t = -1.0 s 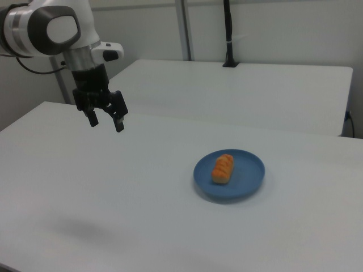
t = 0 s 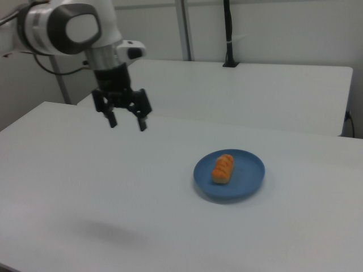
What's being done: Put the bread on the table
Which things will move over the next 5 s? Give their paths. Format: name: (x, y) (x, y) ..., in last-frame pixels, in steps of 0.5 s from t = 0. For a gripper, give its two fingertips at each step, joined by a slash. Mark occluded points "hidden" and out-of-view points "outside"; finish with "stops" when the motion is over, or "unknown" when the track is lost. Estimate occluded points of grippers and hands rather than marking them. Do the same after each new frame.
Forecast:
golden bread loaf: (223, 169) (223, 169) (223, 169) (223, 169) (223, 169) (224, 169) (216, 163) (189, 146) (161, 129) (134, 133) (108, 144)
gripper: (143, 129)/(116, 126) (201, 137)/(173, 133) (231, 147)/(205, 142) (236, 161)/(212, 156) (236, 172)/(213, 166) (233, 172)/(218, 168) (232, 163)/(222, 160) (217, 133)/(207, 131) (170, 127)/(161, 125) (130, 130)/(122, 128) (108, 144)/(101, 142)

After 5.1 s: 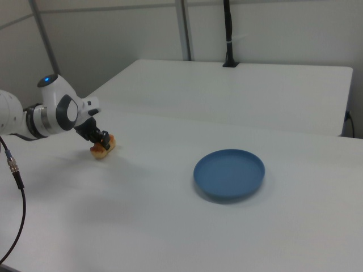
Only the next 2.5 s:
gripper: (108, 147)/(100, 145) (110, 148)/(96, 143) (110, 131)/(94, 126) (119, 118)/(100, 116) (128, 123)/(105, 119) (118, 131)/(94, 126)

